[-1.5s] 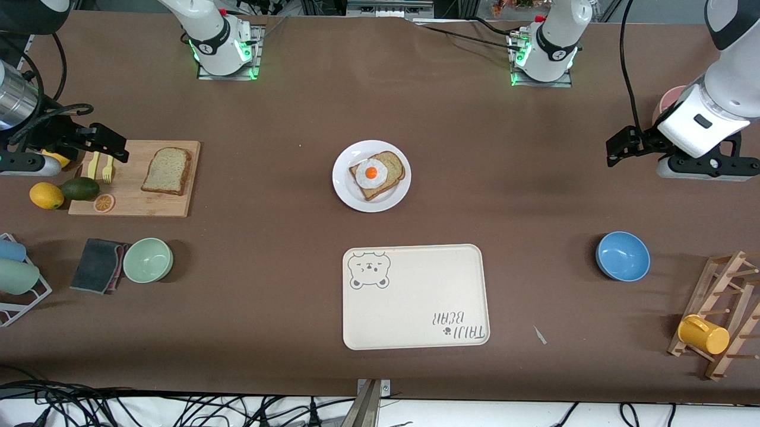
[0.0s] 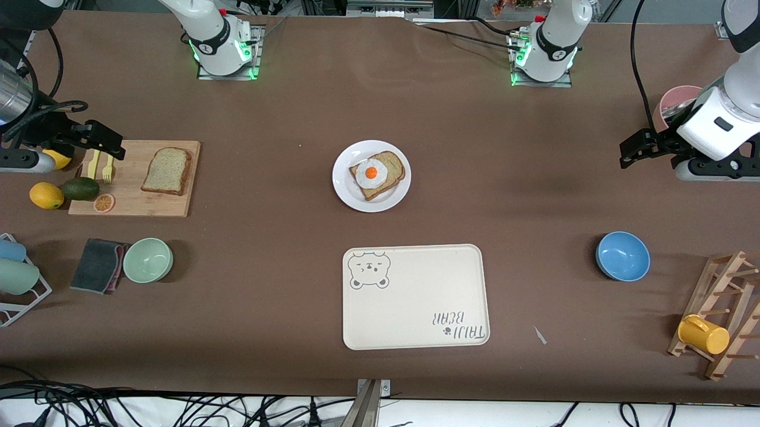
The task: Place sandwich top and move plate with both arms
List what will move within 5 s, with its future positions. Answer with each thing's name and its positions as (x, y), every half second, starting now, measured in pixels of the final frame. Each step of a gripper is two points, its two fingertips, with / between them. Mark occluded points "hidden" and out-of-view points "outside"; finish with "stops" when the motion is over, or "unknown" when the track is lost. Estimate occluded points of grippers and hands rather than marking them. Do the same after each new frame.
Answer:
robot's right gripper: (75, 154)/(121, 156) (75, 154)/(121, 156) (76, 154)/(122, 156) (99, 166)/(143, 167) (131, 181)/(169, 183) (155, 179)/(190, 183) (158, 176)/(190, 183) (166, 176)/(192, 183) stops

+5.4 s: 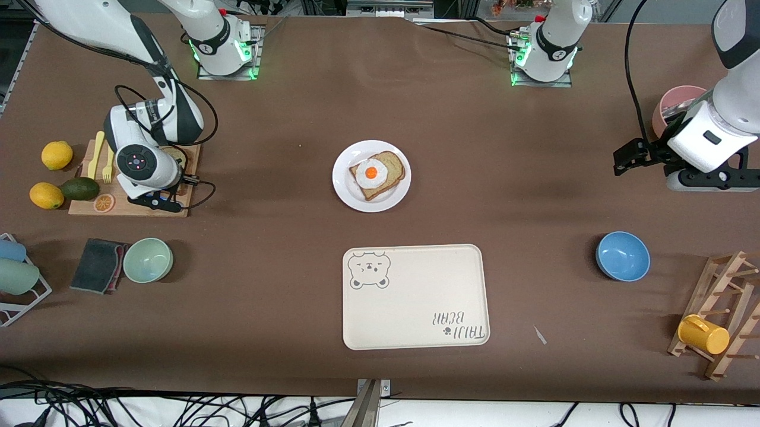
plain bread slice: (167, 171) (167, 171) (157, 170) (187, 166) (231, 164) (288, 166) (344, 167) (369, 167) stops
robot's right gripper: (176, 177)/(183, 179) (178, 178)/(181, 179) (164, 175)/(166, 175) (195, 171)/(197, 171) (256, 171)/(257, 172) (321, 185)/(322, 186) (364, 189)/(365, 190) (373, 182)/(374, 184) stops

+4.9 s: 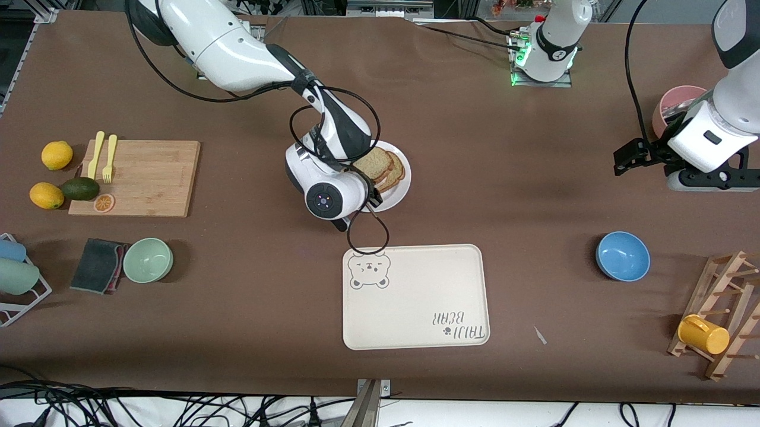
robot's left gripper: (617, 170)/(663, 171) (617, 170)/(663, 171) (617, 170)/(663, 171) (613, 170)/(658, 171) (542, 165)/(578, 171) (481, 165)/(511, 172) (435, 179)/(457, 188) (405, 190)/(422, 200) (396, 190)/(408, 199) (395, 191)/(403, 200) (393, 189)/(401, 197)
robot's right gripper: (370, 182)/(371, 183) (373, 180)/(374, 181) (362, 178)/(377, 195) (322, 173)/(350, 196) (242, 187)/(279, 201) (169, 201)/(211, 210) (131, 193)/(174, 201) (111, 180)/(155, 189) (90, 169)/(132, 178) (94, 162)/(135, 170) (84, 166)/(126, 172)

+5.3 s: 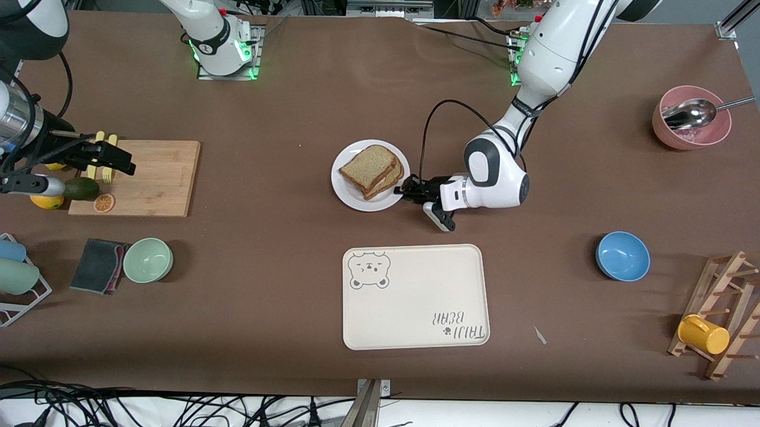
plain bread slice: (368, 167) (366, 167) (365, 168) (362, 176) (367, 188) (410, 237) (420, 269) (421, 298) (416, 297) (411, 292) (411, 292)
white plate: (370, 176) (369, 174) (369, 175) (367, 183) (370, 197) (413, 245) (423, 277) (424, 305) (419, 302) stops
bread slice with fried egg: (375, 176) (374, 174) (374, 175) (372, 182) (376, 195) (419, 243) (428, 273) (428, 300) (423, 298) stops
robot's left gripper: (394, 190)/(397, 194) (395, 190)/(396, 191) (395, 191)/(396, 191) (395, 195)/(396, 196) (401, 208)/(402, 208) (449, 253)/(450, 253) (461, 284)/(462, 284) (461, 305)/(461, 305) (455, 302)/(455, 302) (450, 298)/(450, 299) (449, 298)/(451, 299)

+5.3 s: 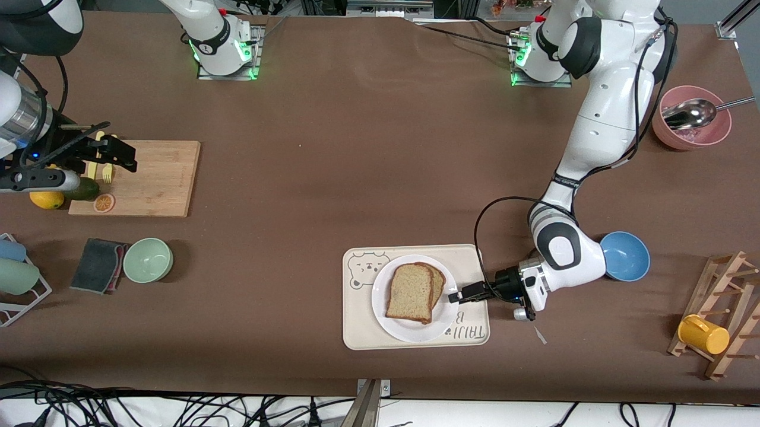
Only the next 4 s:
robot's left gripper: (449, 299)/(454, 301) (456, 301)/(462, 304) (467, 293)/(477, 298) (506, 274)/(521, 282) (548, 245)/(583, 260) (599, 204)/(645, 212) (604, 185)/(651, 191) (629, 163)/(677, 165) (620, 162)/(668, 163)
robot's right gripper: (86, 169)/(133, 168) (84, 172)/(131, 170) (82, 173)/(130, 171) (72, 176)/(122, 175) (61, 175)/(112, 175) (55, 176)/(106, 175) (59, 172)/(109, 170) (66, 173)/(114, 167) (75, 170)/(122, 163)

